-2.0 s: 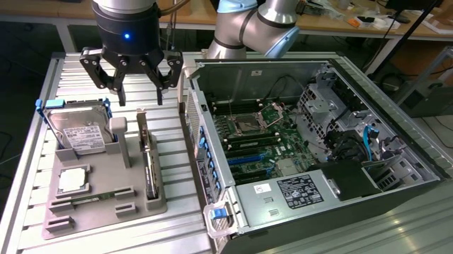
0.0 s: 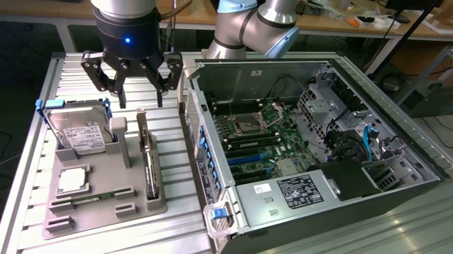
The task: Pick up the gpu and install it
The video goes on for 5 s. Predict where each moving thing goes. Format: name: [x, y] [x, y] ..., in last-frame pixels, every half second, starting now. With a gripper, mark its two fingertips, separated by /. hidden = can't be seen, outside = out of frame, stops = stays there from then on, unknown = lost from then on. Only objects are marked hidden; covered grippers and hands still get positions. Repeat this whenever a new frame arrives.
gripper: [158, 103]/[125, 104] [158, 104]/[125, 105] [158, 105]/[126, 106] [159, 108]/[126, 109] [159, 109]/[126, 111] stops

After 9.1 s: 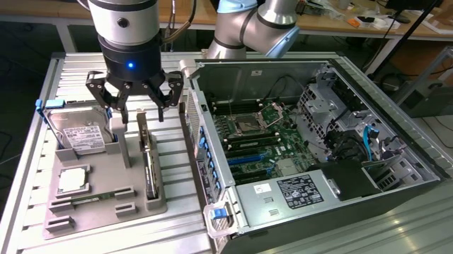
gripper: [159, 117]/[128, 119] [159, 118]/[128, 120] [159, 119]/[128, 121] [160, 121]/[128, 123] [160, 125]/[129, 127] [161, 130]/[129, 132] [162, 136]/[129, 138] [162, 139]/[129, 142] [163, 142]/[129, 145] stops

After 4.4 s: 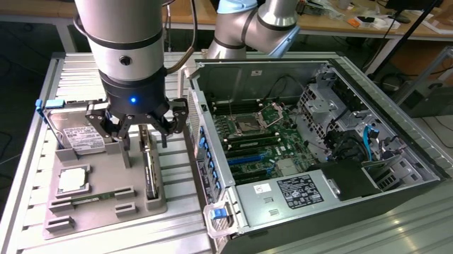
gripper: [163, 143]/[130, 146] [163, 144]/[130, 147] [163, 144]/[130, 147] [163, 145]/[130, 147] [163, 145]/[130, 147] [163, 146]/[130, 149] [163, 148]/[131, 150] [163, 150]/[131, 153] [163, 155]/[132, 157] [163, 159]/[132, 162] [163, 160]/[133, 163]

